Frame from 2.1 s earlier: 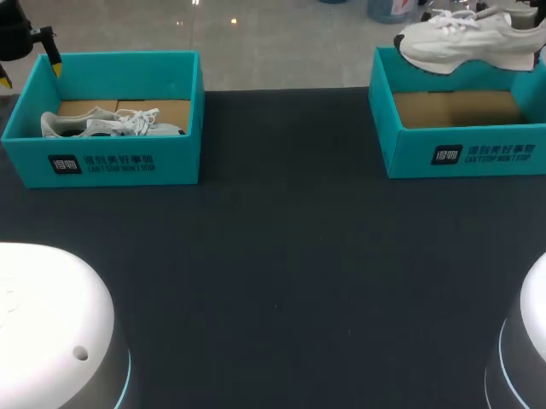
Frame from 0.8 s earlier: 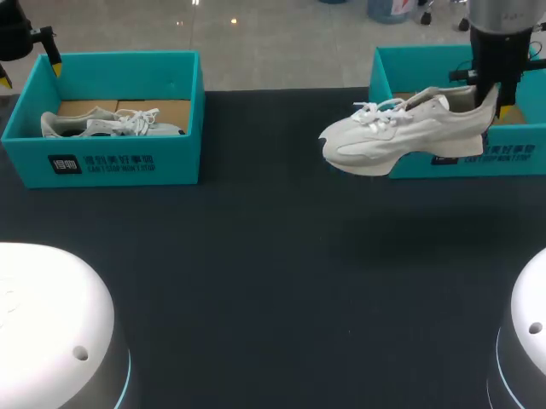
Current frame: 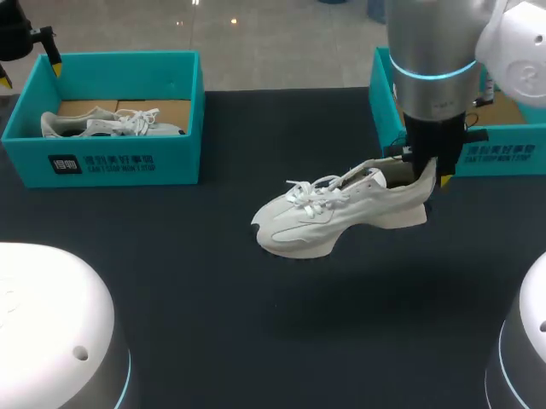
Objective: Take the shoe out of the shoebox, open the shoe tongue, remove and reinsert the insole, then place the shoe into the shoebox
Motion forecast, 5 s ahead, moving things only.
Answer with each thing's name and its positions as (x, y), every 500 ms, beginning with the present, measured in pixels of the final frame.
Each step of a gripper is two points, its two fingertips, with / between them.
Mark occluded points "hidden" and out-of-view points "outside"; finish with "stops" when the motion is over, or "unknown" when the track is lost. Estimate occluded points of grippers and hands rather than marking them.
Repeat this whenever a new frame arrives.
white sneaker: (344, 209) (344, 209) (317, 238) (290, 259) (283, 268) stops
black insole: hidden hidden (318, 242) (293, 263) (286, 272) stops
robot's right gripper: (429, 185)/(437, 183) (429, 185)/(437, 183) (401, 211)/(408, 210) (370, 237)/(376, 236) (358, 250)/(365, 249) (350, 250)/(363, 249) (321, 238)/(365, 226) (326, 240)/(362, 217) (336, 244)/(354, 217) (359, 208)/(362, 176) (362, 211)/(366, 179)

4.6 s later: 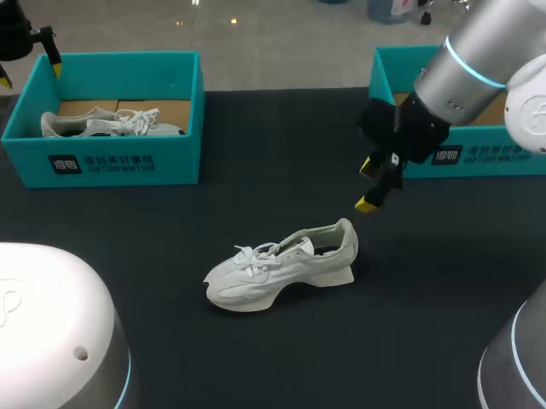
robot's right gripper: (361, 209)/(364, 177) (362, 211)/(365, 179) (395, 217)/(392, 183) (414, 226)/(411, 192) (415, 234)/(408, 196) (427, 253)/(421, 215) (433, 264)/(429, 224) (434, 262)/(429, 223) (434, 262)/(429, 223) (421, 261)/(417, 221) (382, 269)/(377, 228)

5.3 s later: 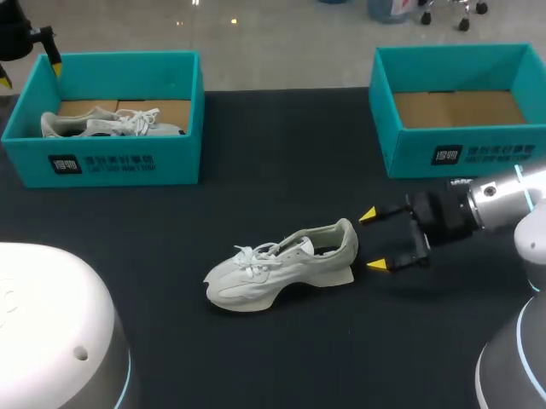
white sneaker: (282, 268) (282, 268) (282, 268) (282, 266) (294, 264) (304, 263) stops
black insole: (284, 272) (284, 272) (284, 272) (284, 269) (295, 267) (305, 266) stops
robot's left gripper: (54, 75)/(11, 85) (54, 75)/(11, 85) (54, 75)/(11, 85) (54, 75)/(11, 85) (54, 75)/(11, 85) (54, 75)/(11, 85) (54, 75)/(11, 85) (68, 72)/(27, 87) (90, 78)/(60, 102) (89, 78)/(77, 105) (114, 85)/(124, 110)
robot's right gripper: (369, 266)/(362, 226) (355, 267)/(345, 229) (339, 275)/(328, 239) (335, 274)/(327, 244) (347, 273)/(343, 242) (355, 281)/(354, 249) stops

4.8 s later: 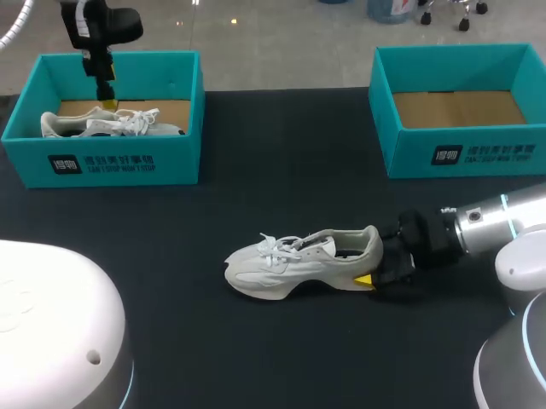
robot's left gripper: (110, 82)/(112, 108) (132, 95)/(151, 118) (178, 106)/(205, 129) (189, 116)/(216, 140) (189, 117)/(216, 140) (205, 143)/(246, 161) (244, 176)/(288, 193) (281, 200)/(325, 215) (297, 220)/(340, 235) (294, 234)/(336, 249) (290, 240)/(320, 247)

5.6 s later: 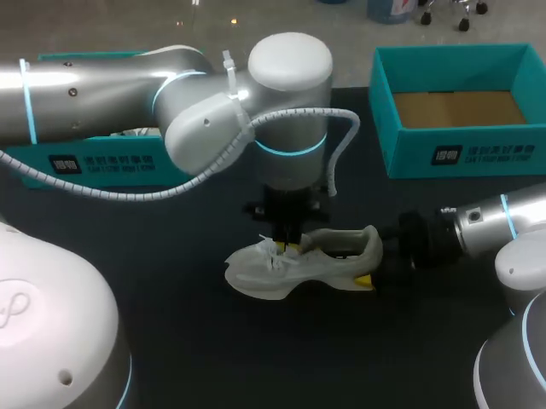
robot's left gripper: (287, 249)/(288, 249) (259, 252)/(261, 252) (244, 249)/(245, 249) (228, 257)/(230, 257) (226, 260)/(255, 259) (232, 213)/(271, 228) (246, 183)/(272, 212) (300, 185)/(304, 211) (333, 223)/(332, 224) (333, 243)/(333, 244) (337, 244)/(337, 245)

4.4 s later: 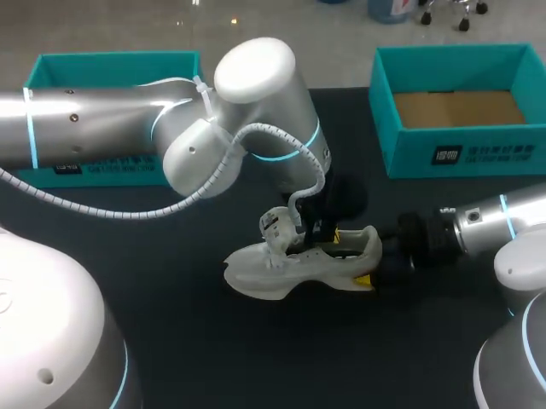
black insole: (304, 267) (304, 267) (304, 267) (304, 267) (304, 267) (304, 267) (304, 266) (304, 265) (306, 263) (309, 258) (312, 252)
robot's left gripper: (332, 241)/(332, 241) (337, 244)/(337, 245) (336, 250)/(336, 251) (339, 253)/(338, 253) (336, 261)/(336, 261) (333, 268)/(333, 273) (330, 265)/(329, 275) (329, 270)/(329, 271) (327, 263)/(327, 264) (320, 253)/(320, 254) (321, 244)/(321, 245)

